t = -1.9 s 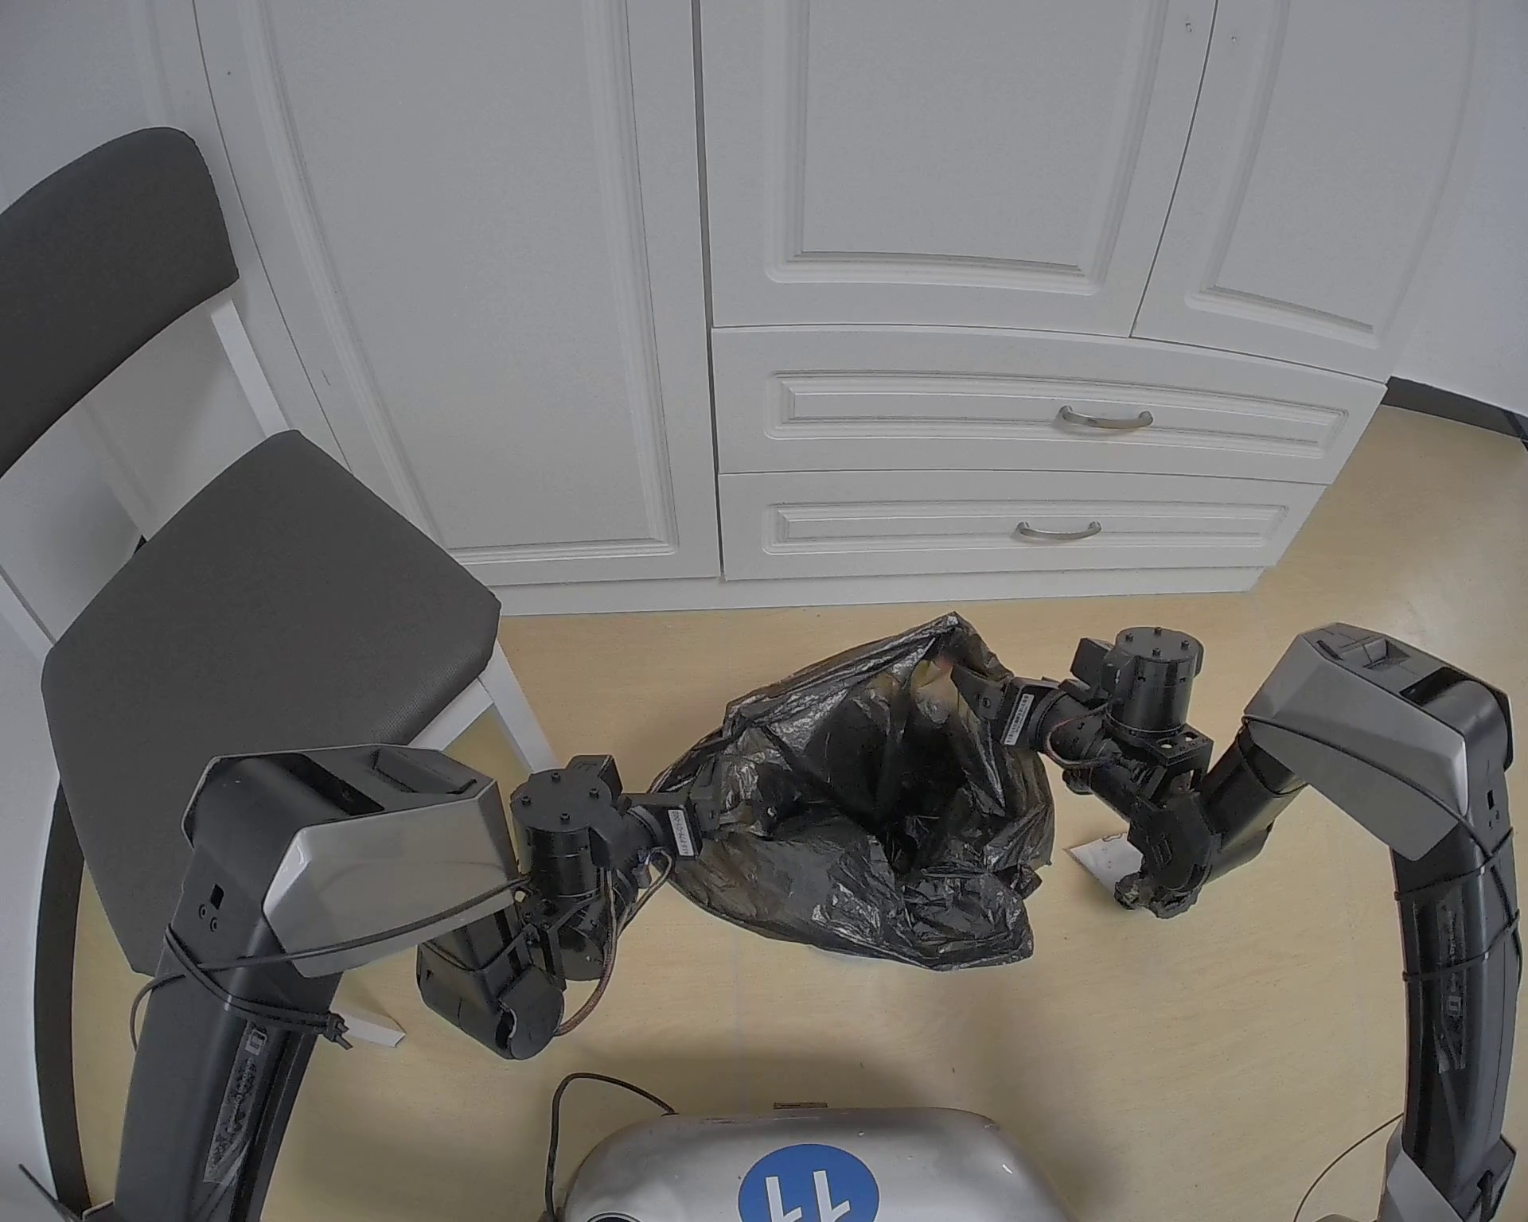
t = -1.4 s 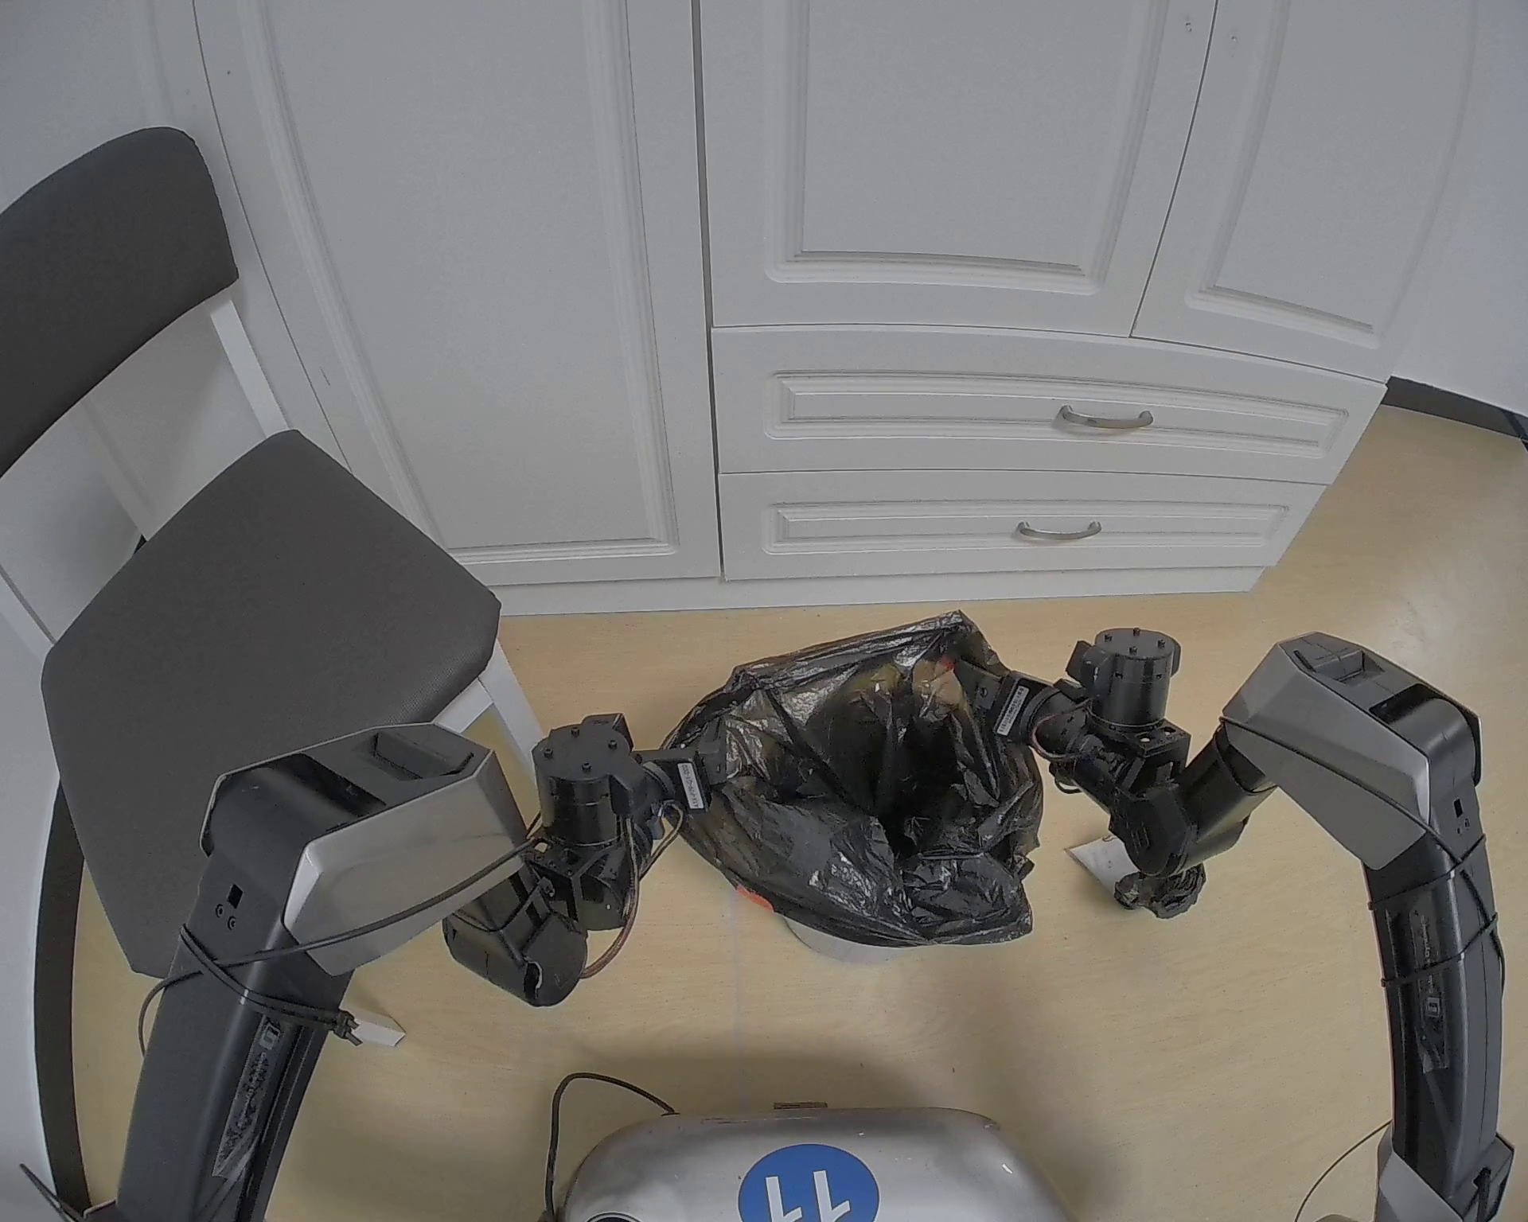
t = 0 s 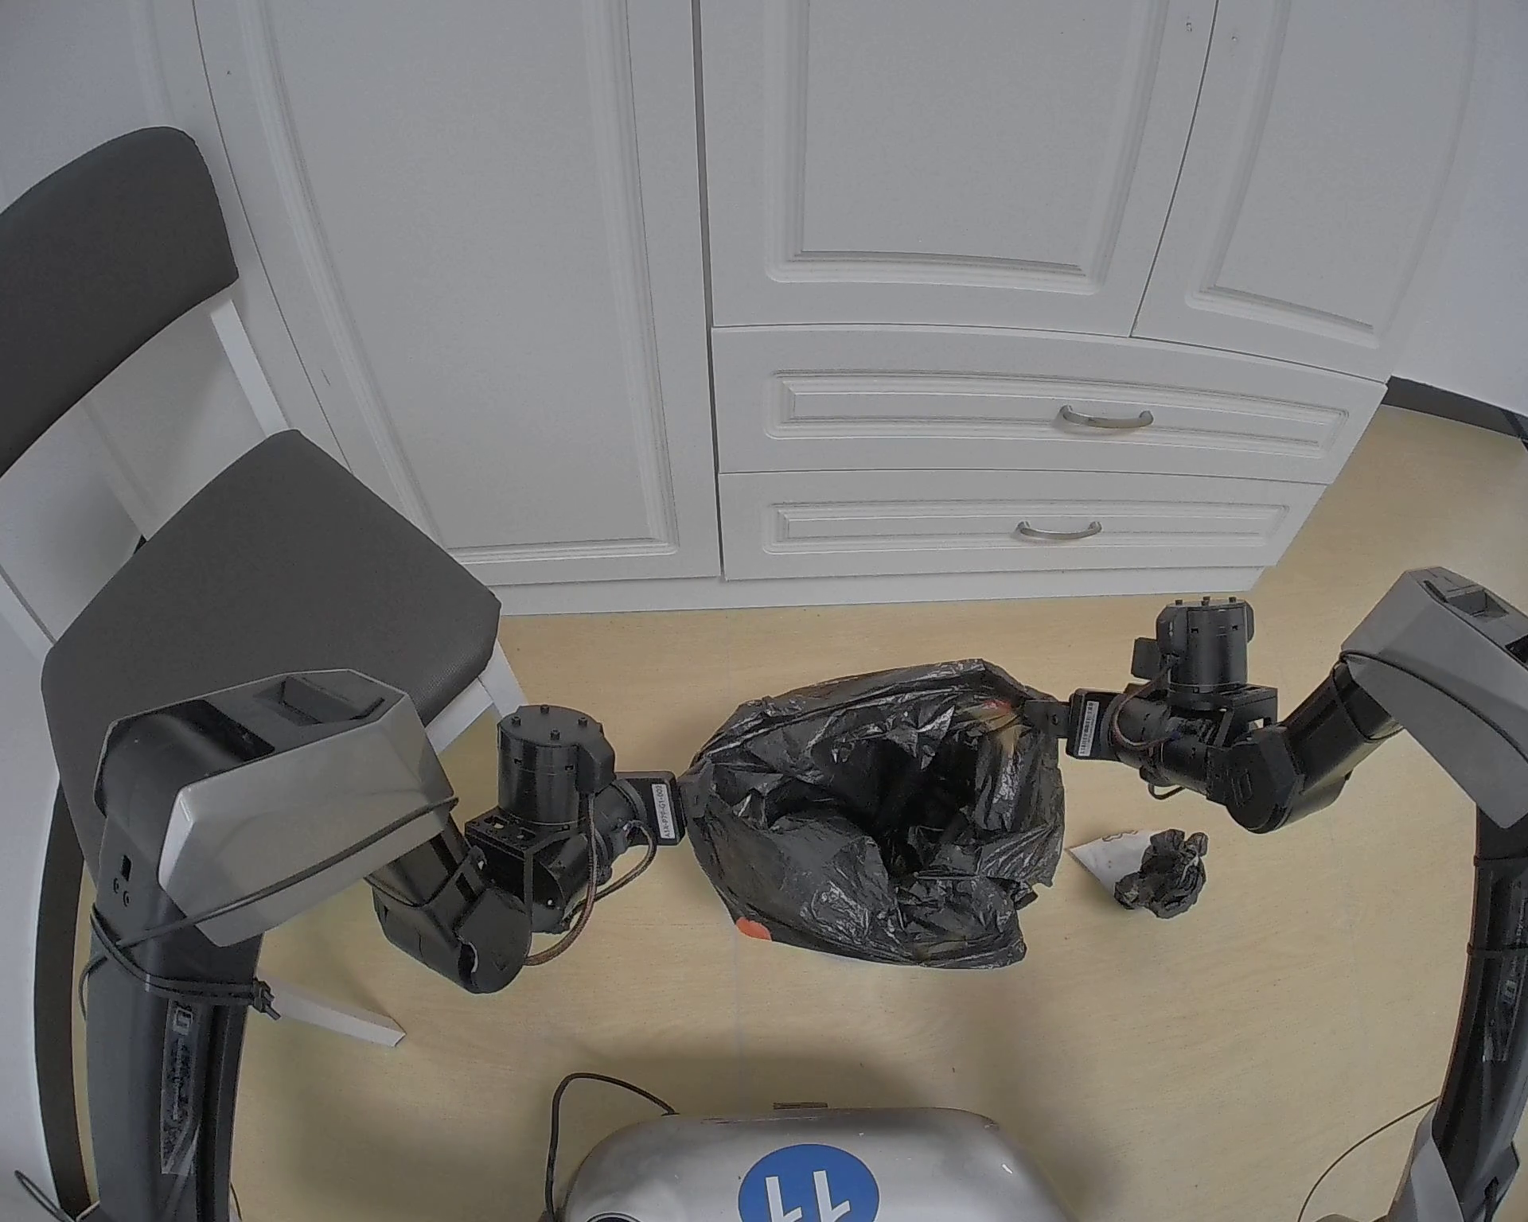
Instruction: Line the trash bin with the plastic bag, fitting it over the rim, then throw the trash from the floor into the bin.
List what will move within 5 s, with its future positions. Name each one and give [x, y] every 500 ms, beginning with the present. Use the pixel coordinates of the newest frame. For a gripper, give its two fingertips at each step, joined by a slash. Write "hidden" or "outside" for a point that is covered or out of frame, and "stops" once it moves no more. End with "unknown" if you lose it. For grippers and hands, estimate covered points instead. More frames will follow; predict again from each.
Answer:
black plastic trash bag: [879, 816] [883, 816] [898, 833] [893, 828] [897, 831] [906, 837] [907, 841] [899, 838] [890, 840] [871, 838] [874, 838]
robot's left gripper: [595, 770]/[702, 768] [628, 787]/[742, 795] [656, 814]/[771, 830] [656, 822]/[772, 840] [656, 822]/[771, 839] [654, 820]/[769, 836] [653, 818]/[769, 834] [660, 796]/[771, 805] [633, 812]/[741, 814] [562, 799]/[670, 811] [602, 866]/[708, 892]
robot's right gripper: [1031, 708]/[1120, 713] [1045, 807]/[1130, 764] [1095, 879]/[1170, 816] [1132, 901]/[1198, 828] [1045, 838]/[1123, 807] [1079, 874]/[1158, 827] [1067, 871]/[1144, 838] [1026, 802]/[1109, 779] [972, 807]/[1062, 785] [940, 792]/[1036, 765] [1006, 874]/[1092, 811]

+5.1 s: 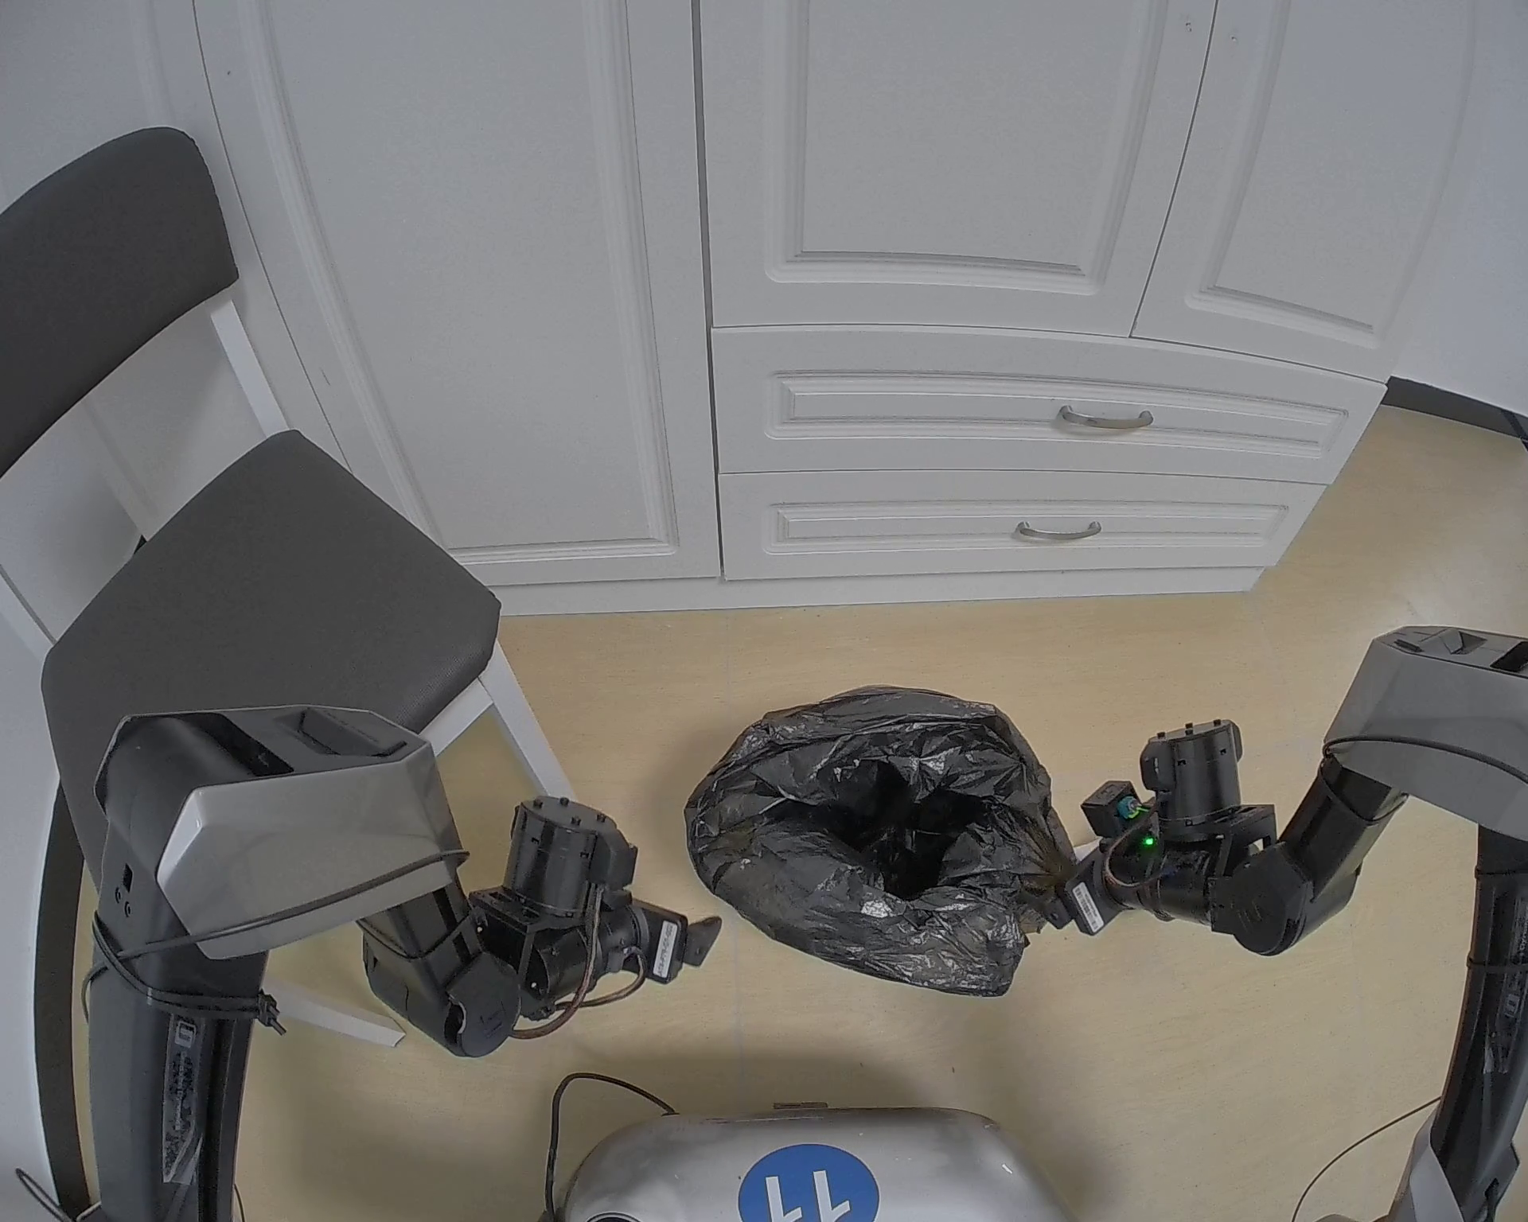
robot's left gripper: [608, 887]/[712, 922] [611, 918]/[713, 962] [491, 948]/[593, 999] [363, 910]/[468, 953] [346, 884]/[453, 927] [340, 872]/[448, 914] [324, 828]/[436, 872] [326, 827]/[436, 860] [373, 836]/[488, 881] [535, 765]/[664, 820] [652, 772]/[776, 820]
robot's right gripper: [1028, 889]/[1109, 820] [1012, 856]/[1102, 795] [875, 849]/[918, 815] [866, 847]/[871, 844] [820, 912]/[824, 909] [853, 844]/[858, 841] [847, 717]/[852, 715] [815, 626]/[820, 625] [820, 602]/[825, 602] [895, 669]/[983, 650] [1032, 665]/[1125, 642]

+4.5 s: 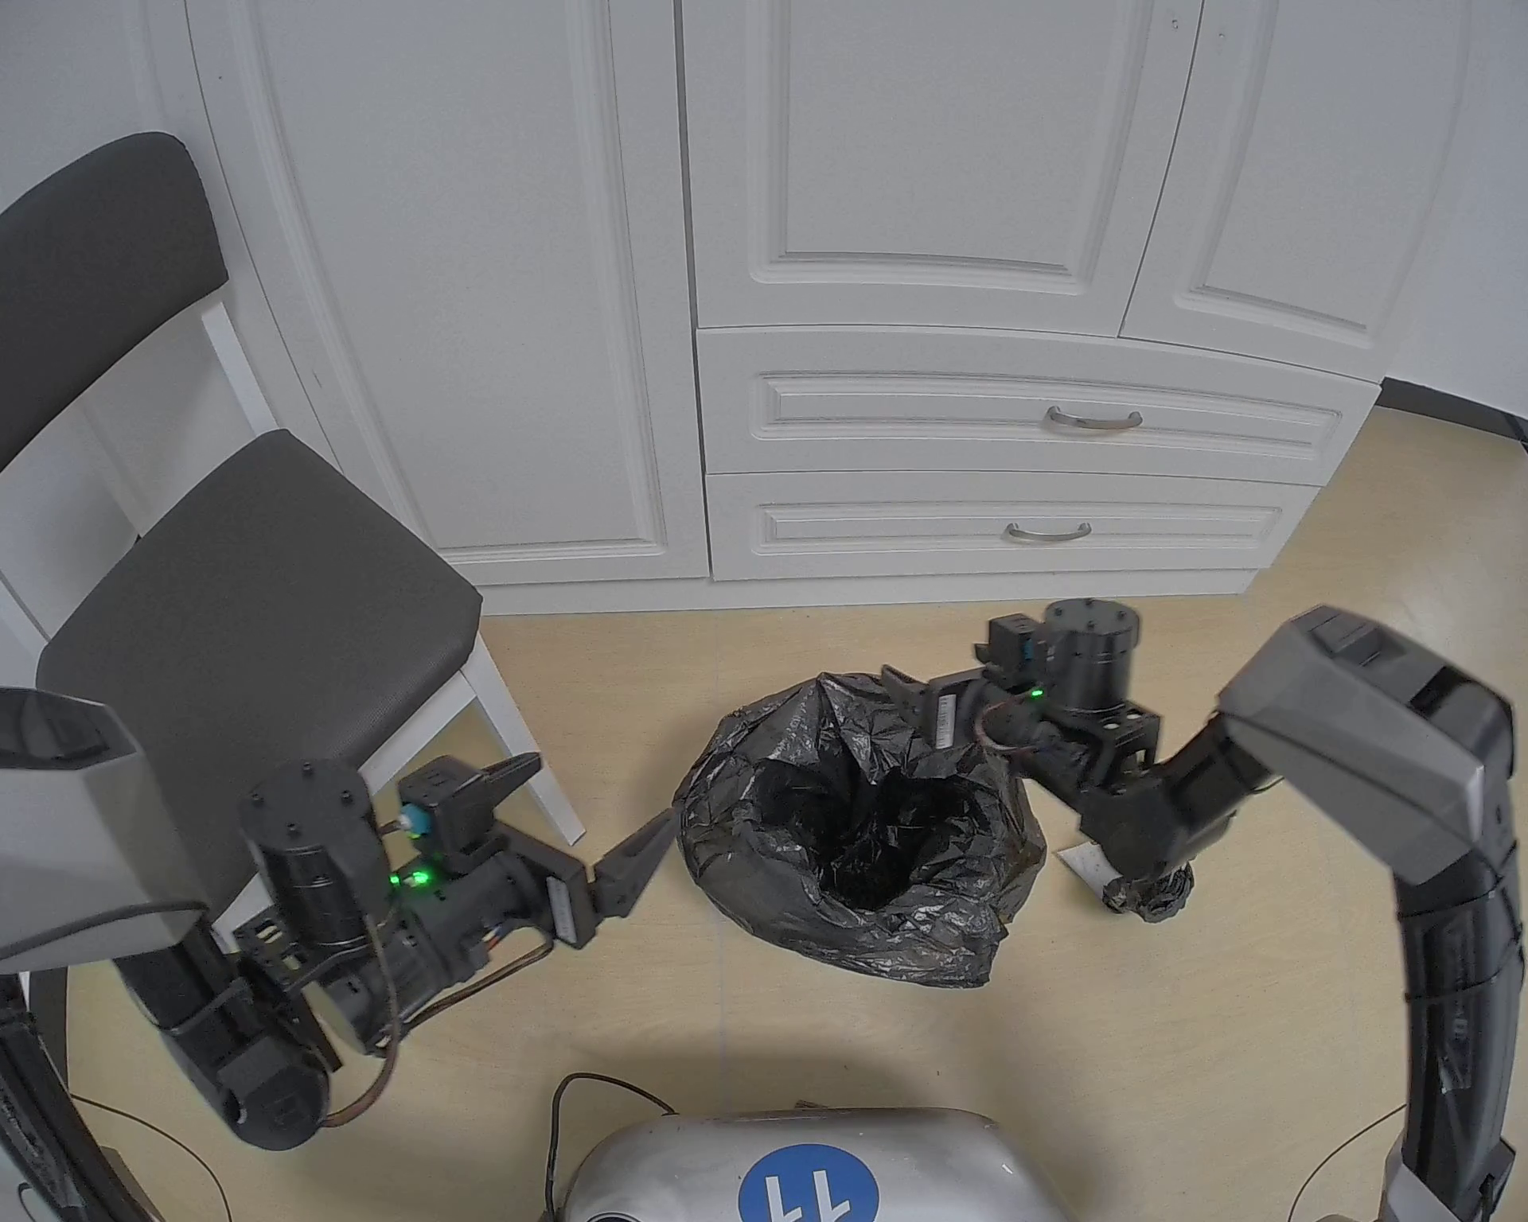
robot's left gripper: [535, 765]/[664, 820] [652, 772]/[776, 820] [692, 755]/[816, 763] [697, 773]/[813, 776] [638, 741]/[749, 740] [606, 713]/[715, 707] [599, 771]/[702, 769] [599, 807]/[700, 808] stops
robot's right gripper: [895, 669]/[983, 650] [1032, 665]/[1125, 642] [1012, 697]/[1108, 673] [982, 730]/[1078, 703] [973, 735]/[1070, 708] [968, 748]/[1064, 720] [975, 757]/[1068, 733] [981, 764]/[1073, 741] [989, 746]/[1081, 729] [1017, 735]/[1110, 719] [1039, 802]/[1123, 782]

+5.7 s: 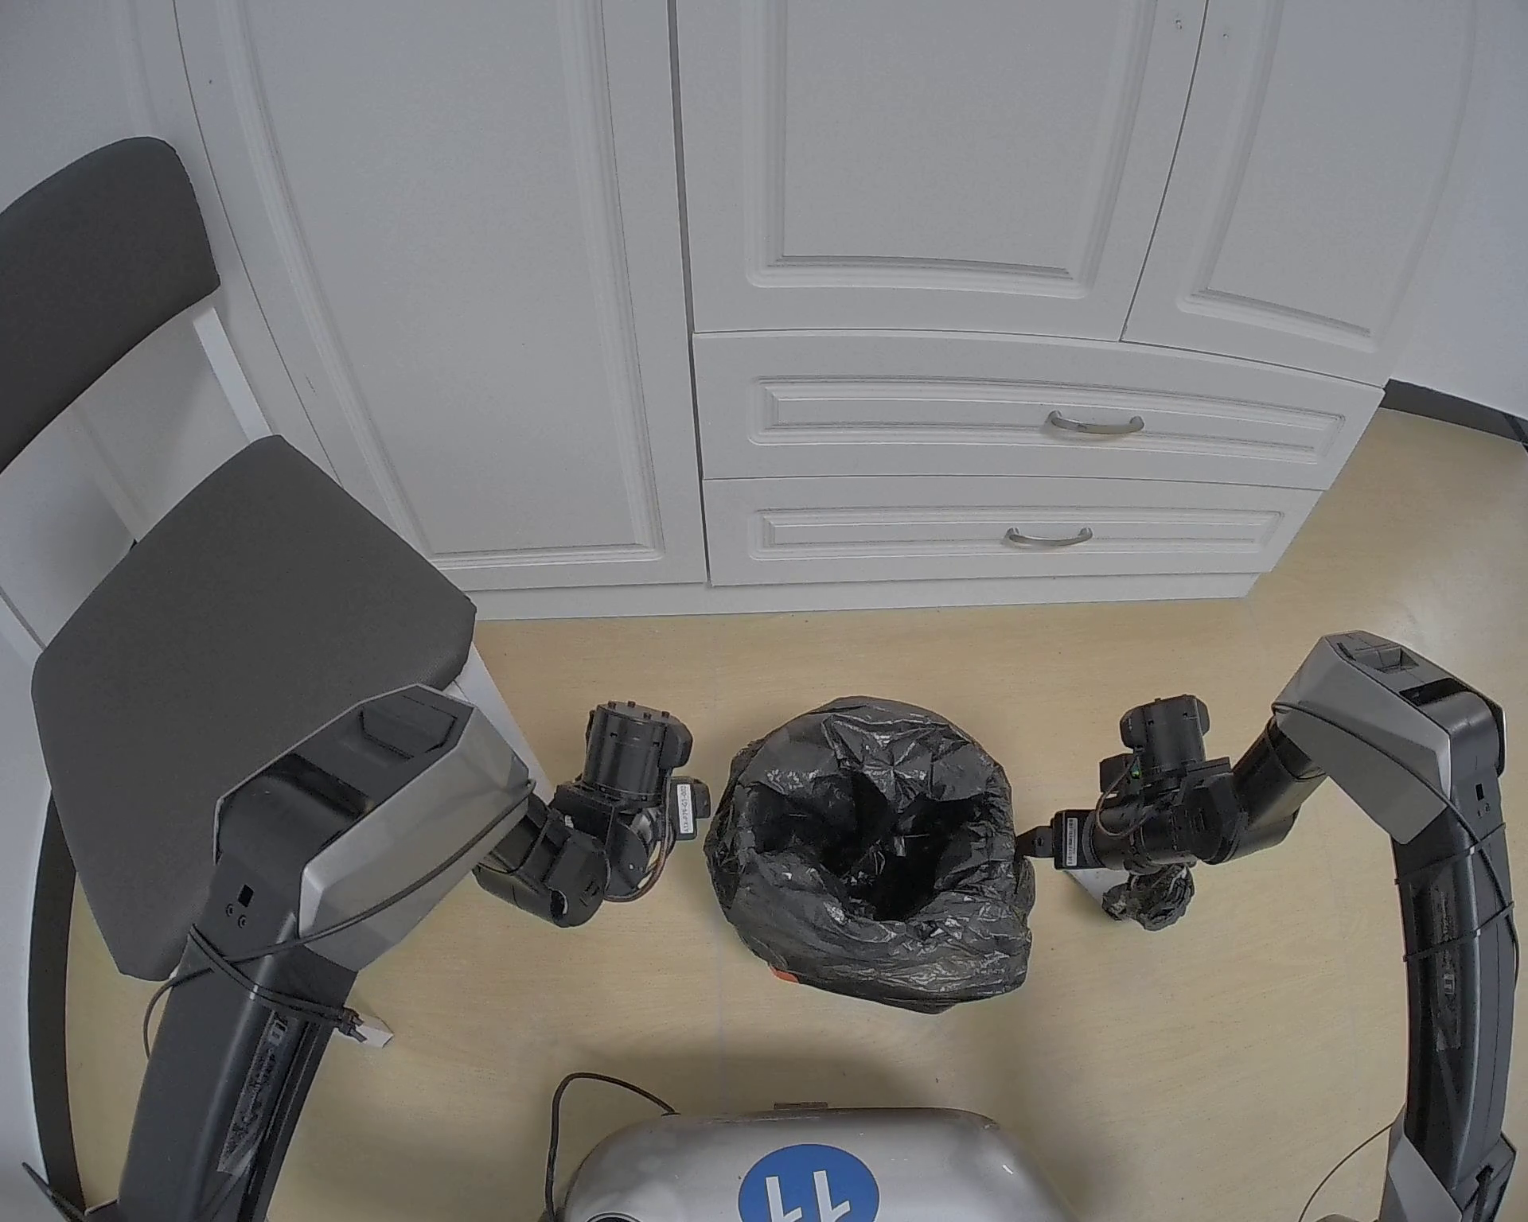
black plastic trash bag: [871, 854] [871, 854] [871, 850] [850, 852] [838, 857] stops
white trash bin with orange trim: [869, 857] [869, 857] hidden hidden hidden [827, 865] stops
robot's left gripper: [590, 790]/[691, 785] [629, 742]/[734, 729] [649, 807]/[752, 799] [637, 804]/[737, 790] [631, 742]/[731, 721] [634, 735]/[731, 713] [621, 788]/[715, 759] [613, 785]/[707, 748] stops
robot's right gripper: [1015, 848]/[1093, 846] [1015, 845]/[1092, 846] [1015, 845]/[1093, 847] [1016, 846]/[1093, 847] [1015, 847]/[1093, 848] [1014, 826]/[1092, 827] [1025, 763]/[1103, 768] [935, 739]/[1025, 731] [890, 771]/[984, 723] [878, 817]/[968, 765] [898, 735]/[993, 713]

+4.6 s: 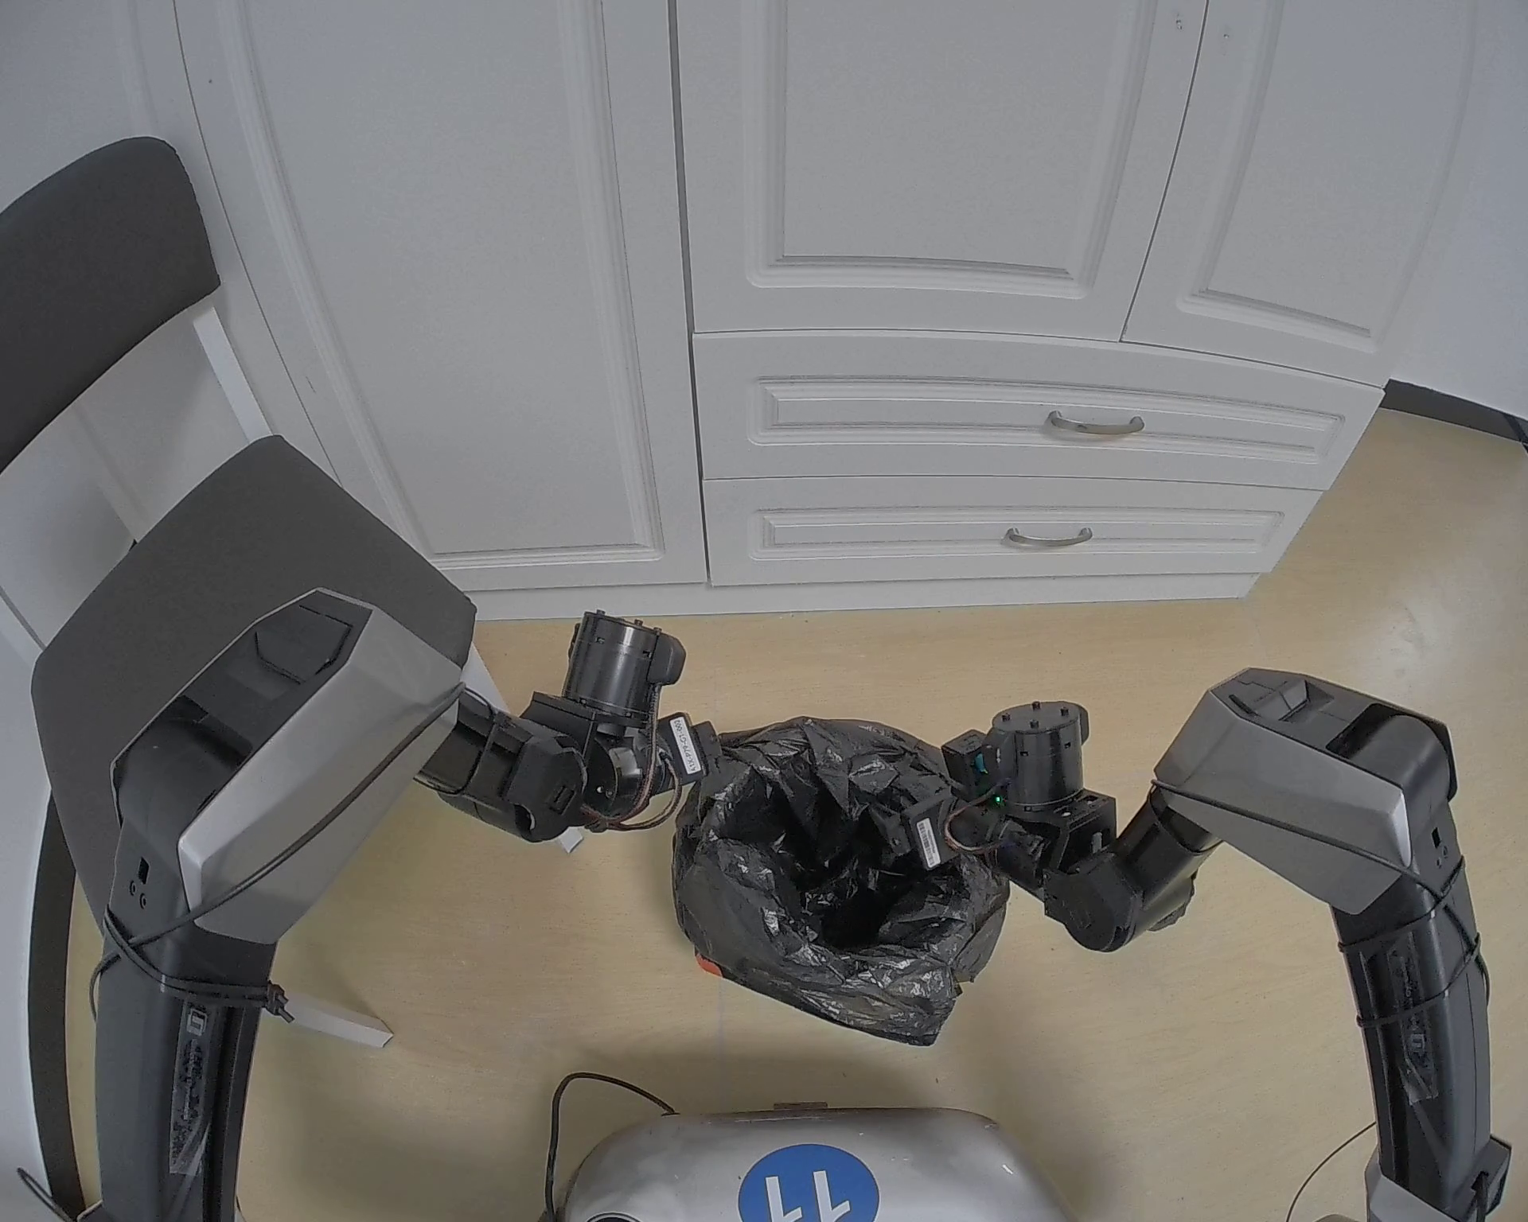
robot's left gripper: [607, 781]/[708, 745] [604, 777]/[705, 741] [604, 779]/[706, 743] [604, 776]/[705, 740] [606, 770]/[711, 735] [621, 745]/[729, 710] [628, 747]/[738, 718] [630, 725]/[744, 696] [636, 730]/[751, 704] [625, 725]/[743, 704] [621, 737]/[749, 758]
robot's right gripper: [878, 804]/[970, 756] [900, 731]/[994, 715] [899, 704]/[994, 696] [895, 736]/[990, 725] [912, 704]/[1007, 692] [924, 717]/[1014, 709] [933, 696]/[1024, 690] [908, 729]/[1000, 717] [930, 733]/[1020, 725] [909, 749]/[1002, 735] [952, 769]/[1052, 716]

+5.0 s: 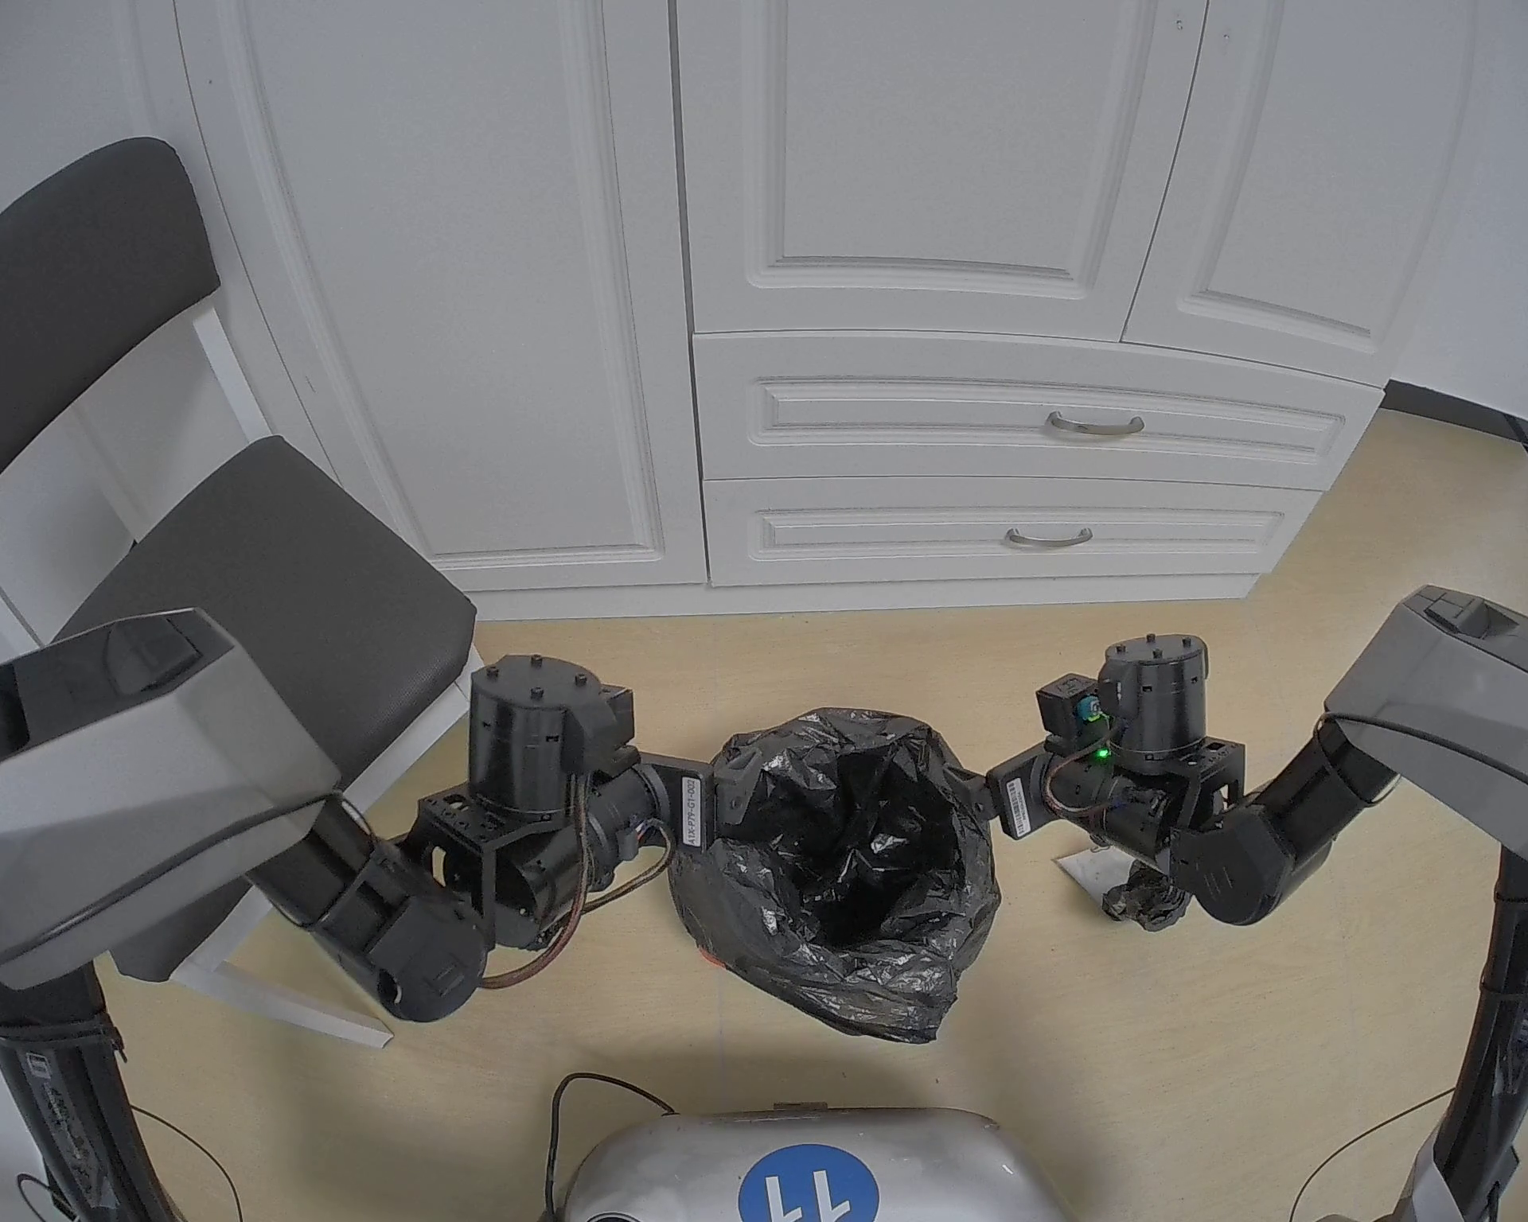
crumpled white paper: [1101, 871] [1101, 871] [1101, 871] [1101, 871] [1101, 871] [1101, 871] [1096, 876] [1132, 862] [1141, 757] [1062, 714] [895, 778]
crumpled black plastic scrap: [1153, 885] [1153, 885] [1153, 885] [1153, 885] [1153, 885] [1153, 885] [1148, 907] [1165, 902] [1184, 809] [1144, 802] [977, 888]
robot's left gripper: [621, 737]/[749, 758] [634, 730]/[771, 774] [620, 683]/[771, 730] [505, 602]/[669, 637] [364, 559]/[523, 565] [292, 542]/[444, 533] [266, 541]/[414, 527] [269, 543]/[417, 531] [265, 522]/[414, 506] [258, 516]/[408, 505] [238, 500]/[386, 484]
robot's right gripper: [952, 769]/[1052, 716] [1040, 700]/[1149, 624] [1179, 692]/[1292, 609] [1218, 817]/[1312, 782] [1182, 750]/[1260, 759] [1143, 824]/[1213, 834] [1107, 879]/[1176, 885] [1157, 867]/[1163, 868] [1167, 766]/[1173, 768] [1096, 724]/[1103, 723] [925, 797]/[934, 794]

